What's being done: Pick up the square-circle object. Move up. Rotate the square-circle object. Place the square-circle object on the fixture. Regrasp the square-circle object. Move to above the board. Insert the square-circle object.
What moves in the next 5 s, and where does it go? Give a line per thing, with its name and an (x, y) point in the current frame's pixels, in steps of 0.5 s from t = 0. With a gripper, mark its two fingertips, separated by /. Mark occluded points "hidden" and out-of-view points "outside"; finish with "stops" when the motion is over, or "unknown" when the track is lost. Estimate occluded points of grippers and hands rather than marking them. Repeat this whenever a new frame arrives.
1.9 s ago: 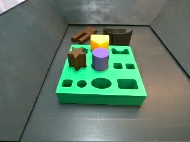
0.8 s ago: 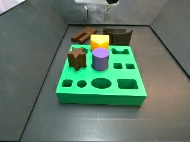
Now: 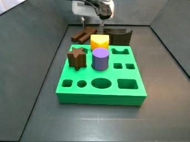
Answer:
brown square-circle peg: (85, 35) (85, 35) (84, 35) (83, 35) (83, 35) (82, 32) (81, 27) (79, 21) (77, 18) (76, 18) (76, 17)
gripper: (100, 31)/(86, 29) (98, 33)/(84, 30) (96, 35)/(83, 32) (92, 35)/(86, 33) (92, 35)/(86, 33) (92, 33)/(86, 31) (92, 26)/(86, 25) (89, 21)/(83, 21) (88, 19)/(83, 18) (87, 20)/(84, 18) (86, 20)/(85, 18)

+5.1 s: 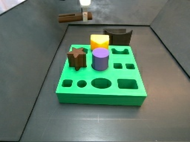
brown square-circle peg: (75, 17) (76, 16) (78, 16) (81, 15) (84, 15) (85, 15) (84, 18) (85, 23) (85, 28) (85, 31) (85, 32)
gripper: (86, 20)/(85, 18) (85, 20)/(86, 18) (83, 20)/(87, 18) (82, 20)/(88, 18) (82, 20)/(89, 19) (82, 19)/(89, 19) (81, 23)/(89, 23) (82, 30)/(89, 29) (82, 34)/(89, 33) (82, 36)/(89, 36) (78, 34)/(94, 33)

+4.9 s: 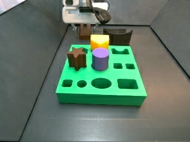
gripper: (78, 35)/(94, 35) (78, 27)/(94, 26) (77, 19)/(94, 18) (78, 22)/(93, 19) (79, 23)/(91, 19) (82, 24)/(89, 18) (85, 24)/(86, 18) (88, 24)/(83, 18) (90, 23)/(81, 19) (92, 23)/(79, 20) (94, 22)/(77, 21)

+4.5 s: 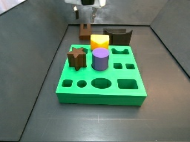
brown square-circle peg: (85, 32) (85, 32) (85, 32) (85, 32) (85, 31) (85, 30) (85, 27) (85, 19) (85, 11) (83, 2) (85, 0)
gripper: (92, 23)/(79, 20) (94, 22)/(77, 21) (93, 22)/(77, 22) (93, 29)/(77, 29) (93, 34)/(78, 34) (90, 37)/(81, 37) (89, 31)/(82, 31) (90, 24)/(82, 24) (90, 15)/(82, 15) (89, 6)/(81, 6) (91, 2)/(82, 2)

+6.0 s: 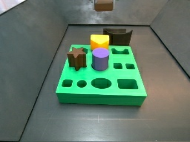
brown square-circle peg: (104, 4) (111, 2) (118, 3) (120, 7) (119, 12) (119, 17) (117, 28) (117, 33) stops
gripper: (110, 9)/(100, 9) (118, 7)/(108, 8) (125, 6)/(115, 7) (128, 6)/(118, 6) (128, 6)/(117, 5) (126, 15)/(116, 14) (124, 29)/(115, 29) (131, 27)/(111, 27) (135, 11)/(113, 11) (128, 6)/(105, 6) (113, 6)/(91, 5)

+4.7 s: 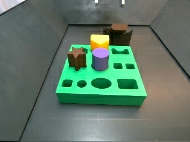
gripper: (122, 6)/(99, 6) (108, 7)/(86, 6) (102, 29)/(82, 26) (100, 33)/(85, 26) (98, 34)/(88, 24) (96, 35)/(92, 22) (94, 36)/(94, 20) (102, 35)/(103, 20) (109, 35)/(109, 20) (115, 36)/(114, 20) (119, 36)/(118, 20)

